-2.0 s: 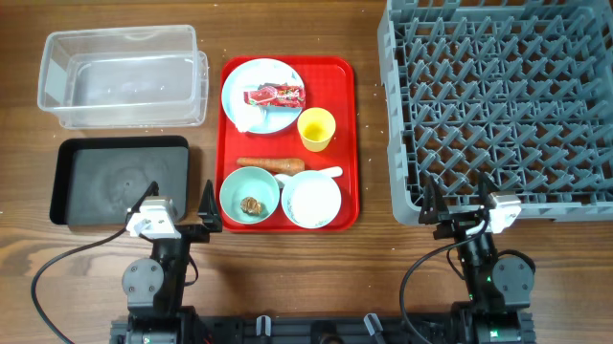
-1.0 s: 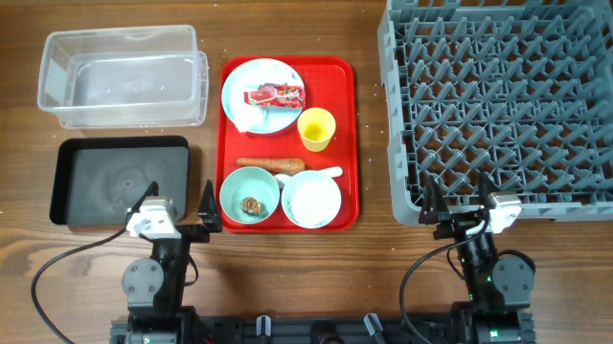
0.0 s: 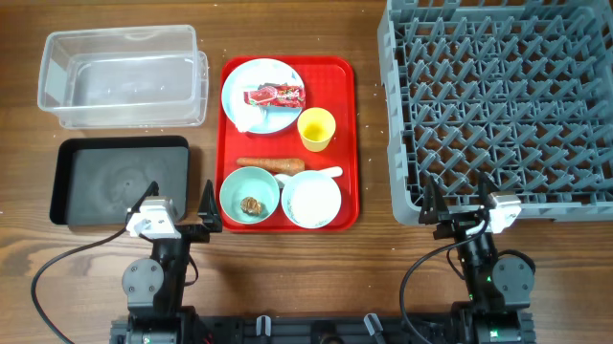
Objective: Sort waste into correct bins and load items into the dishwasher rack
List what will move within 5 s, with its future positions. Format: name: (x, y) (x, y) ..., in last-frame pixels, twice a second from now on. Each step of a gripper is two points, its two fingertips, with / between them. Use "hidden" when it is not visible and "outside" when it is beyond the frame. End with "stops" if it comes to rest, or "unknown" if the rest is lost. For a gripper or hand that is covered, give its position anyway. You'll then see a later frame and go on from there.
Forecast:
red snack wrapper: (275, 96) (275, 96) (275, 96) (275, 96) (275, 96) (275, 96) (275, 96) (276, 95) (267, 38) (158, 29) (156, 61)
crumpled white napkin: (259, 98) (259, 98) (259, 98) (259, 98) (259, 98) (259, 98) (259, 98) (257, 99) (234, 73) (149, 76) (148, 86)
robot's left gripper: (158, 183)/(208, 181) (157, 182)/(207, 181) (152, 180)/(204, 179) (135, 155)/(192, 150) (161, 52)/(219, 56) (245, 40)/(286, 59) (257, 80)/(290, 94) (273, 92)/(273, 92) (262, 35)/(262, 35) (119, 26)/(119, 26) (101, 75)/(128, 39)
robot's right gripper: (430, 177)/(478, 173) (433, 174)/(482, 169) (424, 178)/(473, 165) (421, 162)/(473, 141) (419, 117)/(470, 98) (407, 129)/(452, 118) (403, 131)/(447, 122) stops

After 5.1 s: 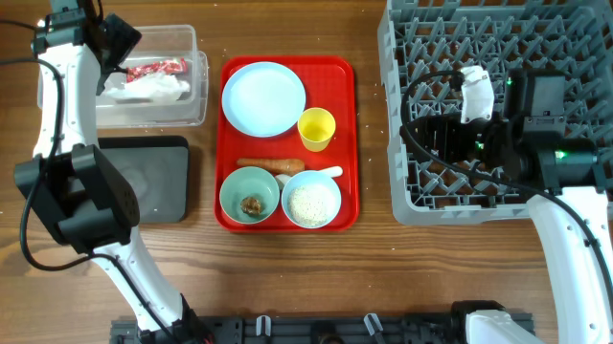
mint green bowl: (249, 195) (249, 195) (249, 195) (249, 195) (249, 195) (249, 195) (249, 195) (249, 195) (247, 195) (236, 192) (232, 167)
brown food scrap: (251, 205) (251, 205) (251, 205) (251, 205) (251, 205) (251, 205) (251, 205) (251, 205) (247, 206) (228, 205) (223, 179)
robot's left gripper: (102, 76)/(130, 40) (107, 56)/(111, 52) (101, 62)/(139, 41) (173, 74)/(219, 68) (216, 91)/(265, 85) (237, 81)/(287, 78) (250, 80)/(293, 79) (228, 151)/(275, 143) (250, 178)/(273, 170) (258, 181)/(259, 181) (264, 159)/(264, 159)

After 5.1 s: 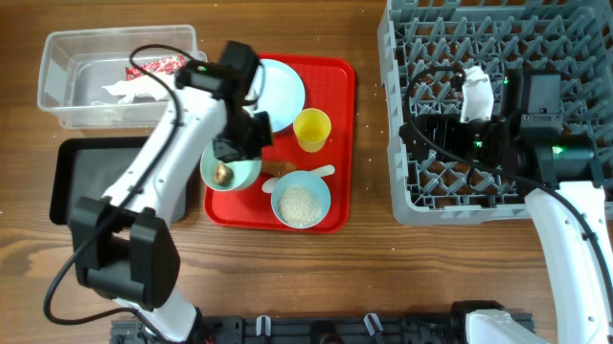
mint green bowl: (231, 162) (162, 153) (140, 151) (123, 150) (111, 149) (108, 153) (122, 136) (196, 139) (221, 157) (231, 176) (237, 187)
brown food scrap: (222, 174) (158, 159) hidden hidden hidden (106, 187) (76, 209) hidden hidden hidden (69, 214)
robot's left gripper: (260, 157)/(260, 157) (179, 135)/(179, 135) (125, 136)/(125, 136) (117, 137)/(117, 137) (96, 132)/(96, 132) (102, 140)/(102, 140) (106, 133)/(106, 133) (230, 129)/(230, 129) (254, 172)/(254, 172) (256, 190)/(269, 189) (253, 173)/(285, 172)

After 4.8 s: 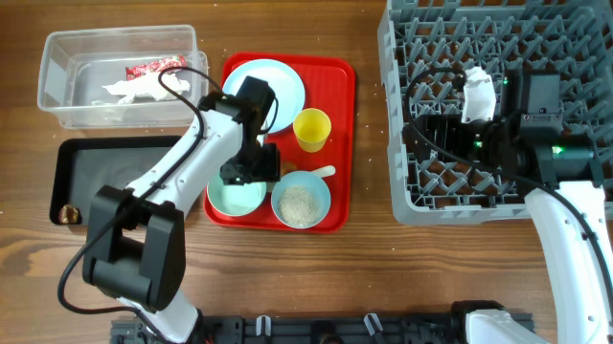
light blue bowl: (301, 199) (301, 199) (301, 199) (301, 199) (301, 199) (298, 195) (225, 157) (120, 156) (114, 154) (114, 159) (101, 148)
white rice: (299, 205) (299, 205) (299, 205) (299, 205) (299, 205) (297, 203) (226, 164) (114, 163) (108, 167) (110, 192) (115, 194)
orange carrot: (264, 165) hidden (264, 165) (264, 165) (264, 165) (266, 151) stops
robot's left gripper: (246, 183)/(274, 181) (281, 180)/(314, 186) (314, 193)/(339, 204) (320, 202)/(336, 209) (327, 204)/(333, 206) (324, 206)/(324, 206) (268, 150)/(268, 150) (136, 134)/(137, 134) (117, 138)/(117, 138) (105, 144)/(105, 143) (83, 135)/(83, 135)

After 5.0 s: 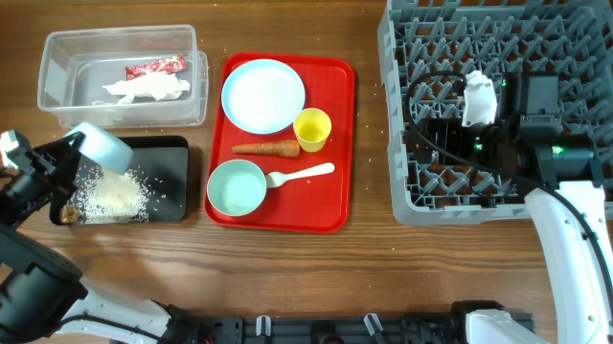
light blue bowl: (101, 147) (103, 147) (178, 154) (282, 165) (295, 187) (302, 199) stops
orange carrot: (266, 148) (266, 148) hidden hidden hidden (266, 148) (266, 148) (266, 148) (269, 143) (262, 139) (139, 147)
robot's left gripper: (83, 134)/(83, 134) (82, 134)/(82, 134) (138, 113)/(138, 113) (301, 165)/(301, 165) (331, 210)/(331, 210) (324, 188)/(353, 202) (254, 120)/(278, 108) (261, 151)/(277, 136) (271, 147)/(272, 145) (263, 129)/(265, 126) (131, 149)/(132, 145)

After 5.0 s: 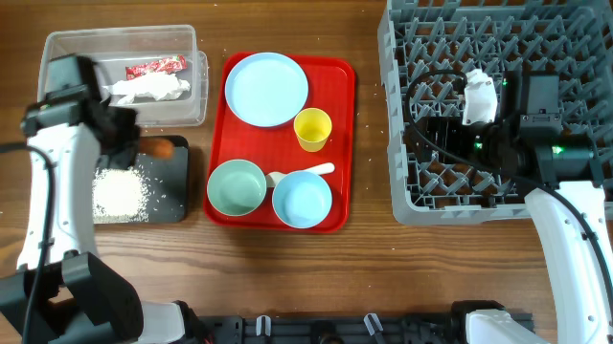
orange carrot: (140, 146) (125, 160) (125, 169) (129, 153) stops
robot's left gripper: (137, 146)/(137, 143) (123, 163)/(123, 159) (122, 176)/(123, 164) (121, 175)/(125, 153) (164, 136)/(194, 113) (233, 89)/(276, 86) (272, 99)/(306, 99) (284, 106)/(308, 107) (290, 116)/(305, 117) (291, 117)/(305, 118) (300, 128)/(300, 128)

